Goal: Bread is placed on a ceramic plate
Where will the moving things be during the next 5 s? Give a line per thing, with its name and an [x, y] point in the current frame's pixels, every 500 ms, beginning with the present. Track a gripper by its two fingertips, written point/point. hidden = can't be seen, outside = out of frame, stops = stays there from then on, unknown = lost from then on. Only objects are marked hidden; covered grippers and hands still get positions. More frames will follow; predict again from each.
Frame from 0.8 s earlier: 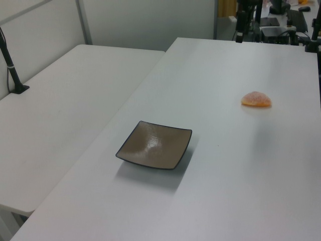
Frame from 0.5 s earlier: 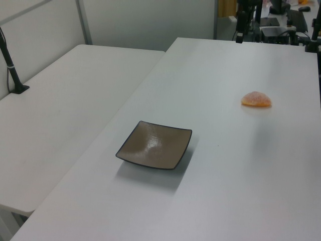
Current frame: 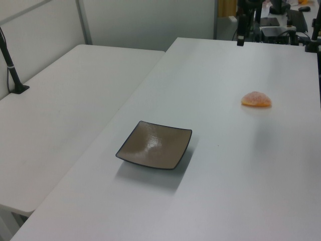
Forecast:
sugared bread: [256, 99] [256, 99] [256, 99] [256, 99] [256, 99] [256, 99] [256, 99] [250, 89] [242, 76] [213, 70] [179, 91]
gripper: [246, 38]/[241, 47] [264, 51]/[261, 61] [278, 64]/[276, 76] [270, 71]/[271, 83] [261, 84]/[261, 96] [260, 92]/[261, 103] [261, 98]/[261, 104] [259, 98]/[259, 101] [247, 79]/[247, 81] [219, 67]/[219, 69] [180, 93]/[179, 96]

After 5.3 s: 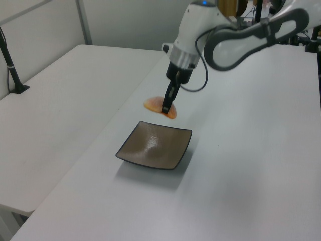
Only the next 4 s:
sugared bread: [160, 107] [153, 131] [151, 142] stops
gripper: [166, 111]/[164, 113] [157, 135]/[156, 138] [158, 143]/[155, 149] [157, 139]/[153, 149] [155, 127]/[150, 140] [175, 81]/[169, 91] [227, 40]/[221, 48] [260, 31]/[252, 38] [248, 32]/[244, 40]

